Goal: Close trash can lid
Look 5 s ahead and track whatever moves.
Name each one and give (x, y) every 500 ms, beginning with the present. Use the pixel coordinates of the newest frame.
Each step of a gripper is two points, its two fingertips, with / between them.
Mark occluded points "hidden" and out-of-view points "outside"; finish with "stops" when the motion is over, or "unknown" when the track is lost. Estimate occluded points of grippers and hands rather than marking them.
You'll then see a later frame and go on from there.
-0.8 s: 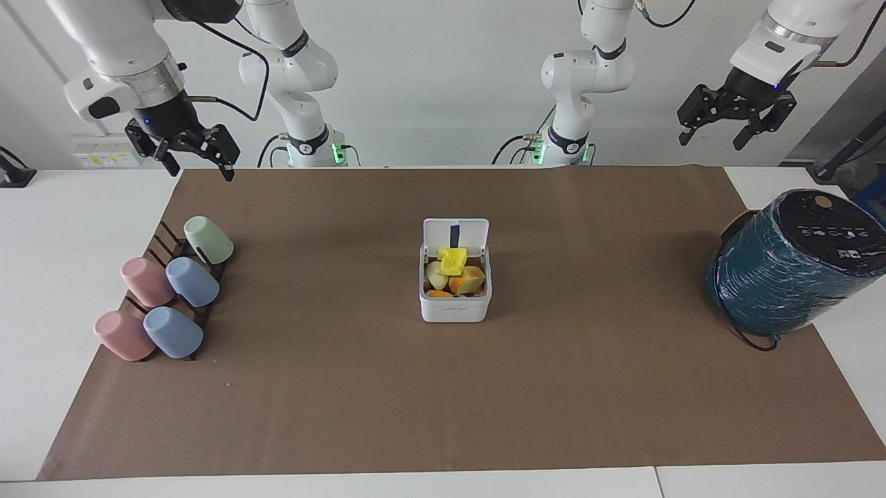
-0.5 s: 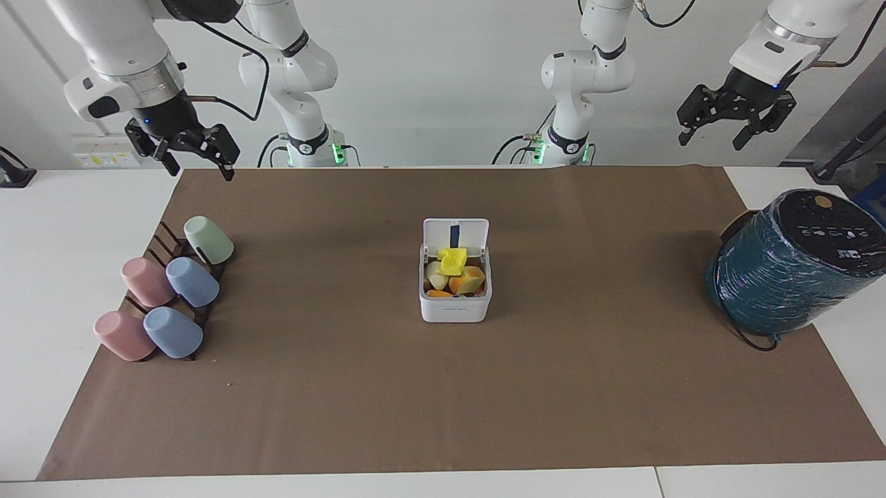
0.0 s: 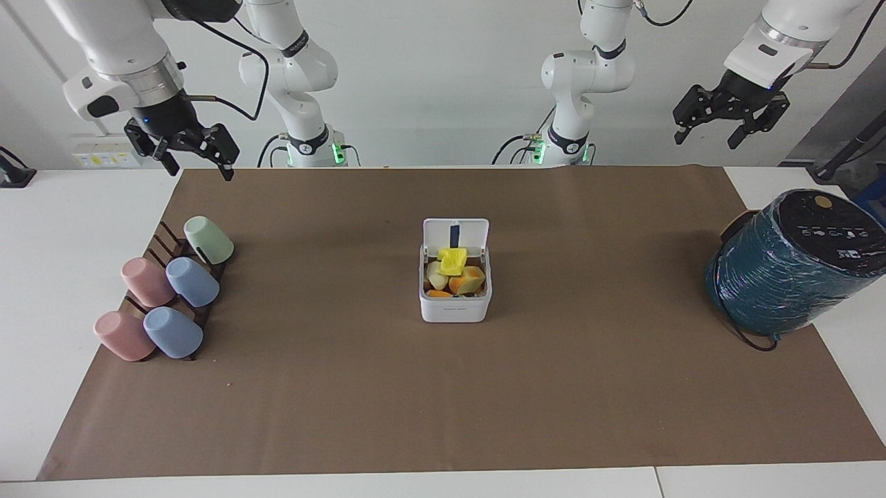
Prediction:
white trash can lid: (455, 235) (455, 235) (455, 235) (455, 235) (455, 235) (455, 235) (455, 235) (455, 240) (455, 252) (455, 267) (454, 270)
robot's left gripper: (681, 140)/(731, 144) (663, 138)/(714, 143) (596, 139)/(647, 148) (528, 160)/(575, 170) (484, 179)/(526, 186) (466, 198)/(471, 199) (461, 206)/(462, 206) (455, 223)/(455, 223) (449, 245)/(450, 245) (448, 271)/(448, 271) (447, 276)/(448, 277)

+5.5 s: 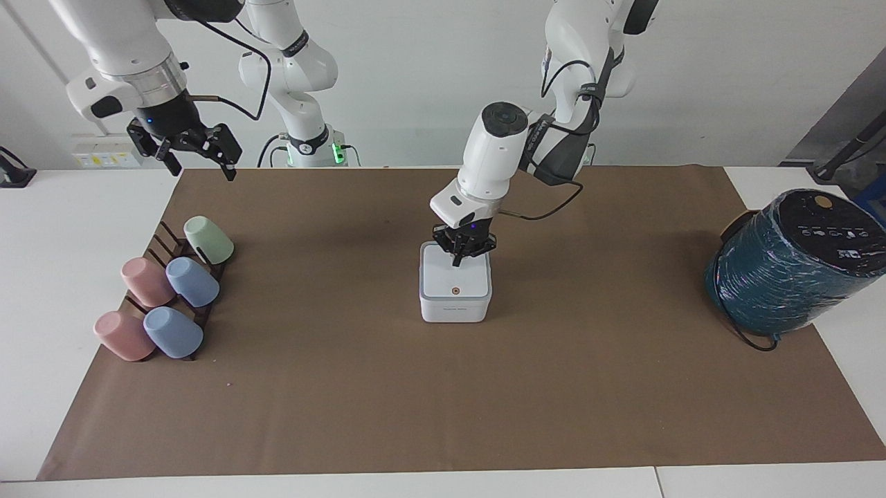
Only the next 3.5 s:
robot's left gripper: (455, 264)/(456, 264) (512, 228)/(513, 228) (569, 210)/(592, 211) (595, 197)/(641, 199) (639, 192)/(686, 194) (666, 175)/(713, 175) (671, 165)/(719, 166) (672, 162)/(721, 163)

